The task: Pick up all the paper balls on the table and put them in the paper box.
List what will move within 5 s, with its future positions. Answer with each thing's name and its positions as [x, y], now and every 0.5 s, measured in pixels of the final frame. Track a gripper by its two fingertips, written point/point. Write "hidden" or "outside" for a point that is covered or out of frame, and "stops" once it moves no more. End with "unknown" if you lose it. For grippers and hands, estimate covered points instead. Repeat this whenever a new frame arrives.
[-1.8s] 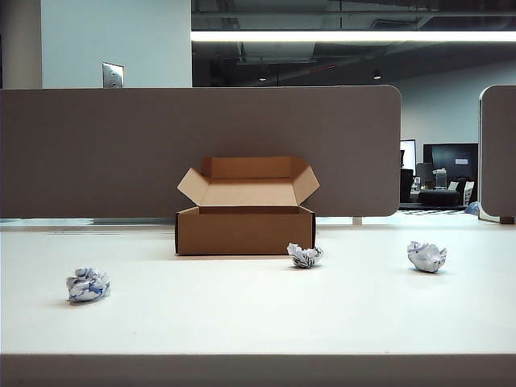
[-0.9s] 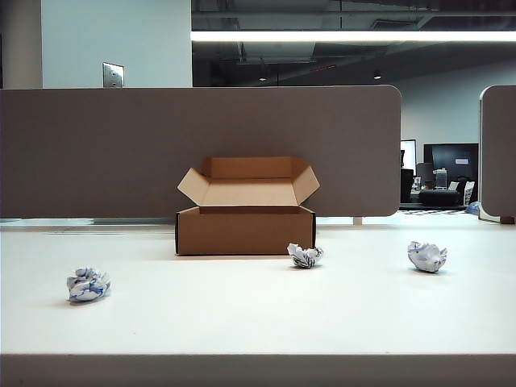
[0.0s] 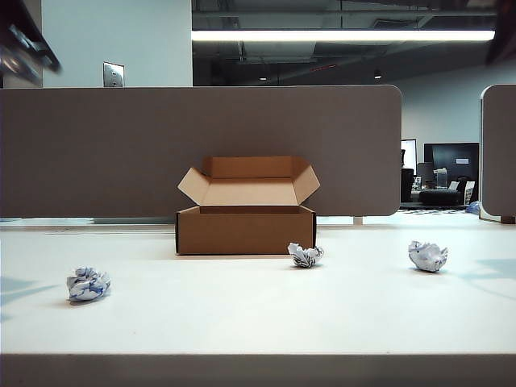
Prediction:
blue-marked crumpled paper ball: [88, 285] [88, 285] [88, 285] [88, 285] [88, 285] [88, 285] [88, 285] [85, 283] [83, 282] [93, 263] [161, 159]
white crumpled paper ball: [427, 256] [427, 256] [427, 256] [427, 256] [427, 256] [427, 256] [428, 256] [429, 256] [427, 256] [411, 233] [340, 143]
robot's left gripper: [34, 74]/[53, 65] [72, 182]/[93, 173] [58, 213]/[79, 221] [70, 268]/[95, 280] [74, 282]/[101, 293] [68, 291]/[96, 302] [77, 295]/[106, 306] [77, 296]/[103, 306] [77, 299]/[96, 305] [82, 294]/[94, 296] [162, 166]/[174, 165]
robot's right gripper: [491, 60]/[492, 60] [422, 179]/[472, 180] [419, 193]/[473, 195] [421, 197]/[476, 199] [411, 200]/[467, 204] [408, 250]/[465, 251] [410, 262]/[456, 263] [422, 262]/[441, 262] [423, 260]/[437, 260] [420, 255]/[433, 255] [349, 148]/[360, 151]

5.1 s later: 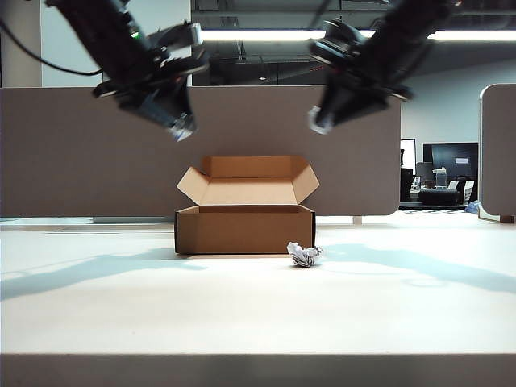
white crumpled paper ball: [321, 120] [283, 190] hidden hidden hidden hidden hidden hidden hidden hidden hidden
black-striped crumpled paper ball: [305, 256] [305, 256] [305, 256] [305, 256] [305, 256] [305, 256] [308, 256] [293, 206] [268, 149] hidden hidden
robot's left gripper: [183, 131]/[195, 129] [210, 156]/[230, 153] [204, 154]/[225, 151] [164, 72]/[187, 65] [137, 32]/[160, 23] [126, 48]/[149, 39] [125, 49]/[148, 41] [125, 49]/[148, 40] [127, 46]/[151, 38] [131, 42]/[154, 34] outside
robot's right gripper: [316, 122]/[327, 126] [263, 159]/[279, 164] [266, 166]/[288, 172] [294, 205]/[320, 209] [299, 239]/[339, 235] [283, 245]/[325, 245] [288, 265]/[324, 264] [294, 253]/[312, 253] [257, 151]/[273, 153] [243, 156]/[284, 160] [287, 7]/[323, 16]

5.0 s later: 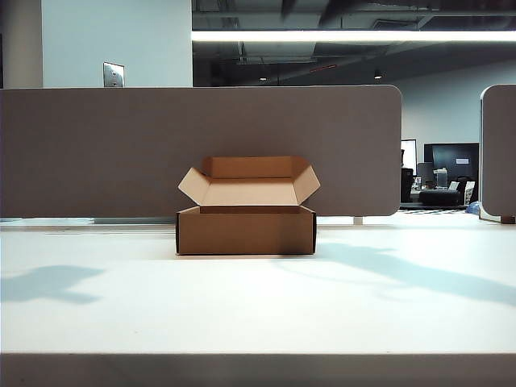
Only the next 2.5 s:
robot's right gripper: [285, 13]/[321, 23] outside outside outside outside outside

